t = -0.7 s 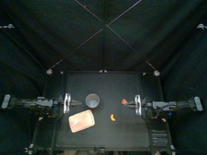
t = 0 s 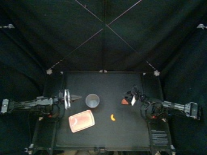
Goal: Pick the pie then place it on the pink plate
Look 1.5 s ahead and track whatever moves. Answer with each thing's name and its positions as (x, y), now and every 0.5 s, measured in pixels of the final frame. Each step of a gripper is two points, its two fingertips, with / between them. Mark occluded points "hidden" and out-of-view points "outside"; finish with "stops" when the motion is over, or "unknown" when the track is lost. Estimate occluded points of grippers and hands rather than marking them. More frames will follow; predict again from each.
right gripper: (124, 97)/(124, 94) (125, 103)/(123, 95) (122, 104)/(123, 96) (121, 105)/(123, 97)

